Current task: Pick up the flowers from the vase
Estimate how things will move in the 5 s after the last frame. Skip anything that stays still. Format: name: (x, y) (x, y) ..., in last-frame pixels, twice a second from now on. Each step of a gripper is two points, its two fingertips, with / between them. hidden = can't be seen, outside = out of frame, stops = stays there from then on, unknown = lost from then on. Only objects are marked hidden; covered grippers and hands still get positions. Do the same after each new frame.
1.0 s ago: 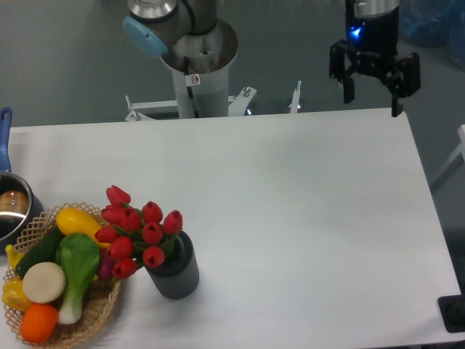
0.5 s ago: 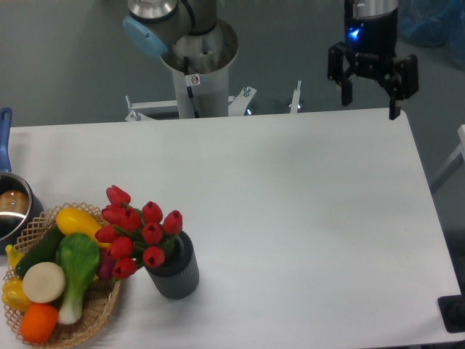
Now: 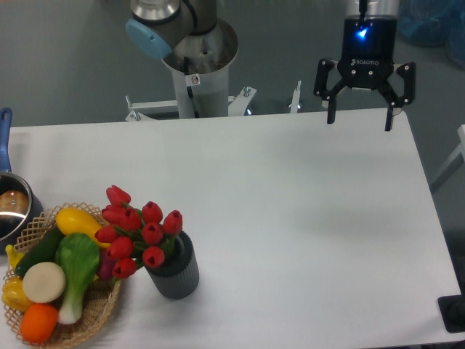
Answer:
gripper: (385, 129)/(333, 123) (379, 134)/(322, 127) (348, 163)/(293, 150) (306, 194)/(257, 171) (265, 217)/(222, 188) (226, 226)/(192, 193) (208, 236)/(176, 202) (196, 245)/(168, 209) (183, 254)/(157, 217) (170, 259)/(146, 220) (160, 260)/(138, 221)

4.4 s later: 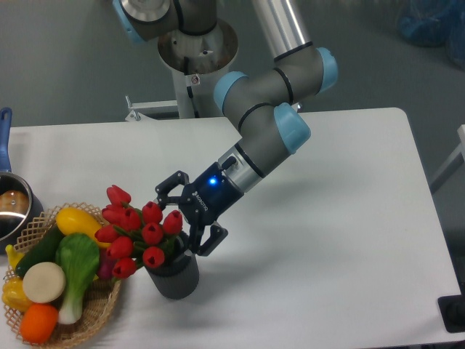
red tulip bouquet: (143, 238) (143, 240) (142, 242) (141, 245) (140, 246) (143, 242) (145, 230) (149, 215) (143, 203) (143, 192) (183, 172)
gripper: (172, 258)/(148, 220) (162, 260)/(139, 221) (158, 262)/(135, 222) (152, 260)/(136, 231) (149, 254)/(141, 240) (151, 251)/(144, 238) (152, 240)/(144, 227) (158, 226)/(149, 213) (150, 214)/(140, 200) (151, 204)/(140, 190) (177, 190)/(162, 175)

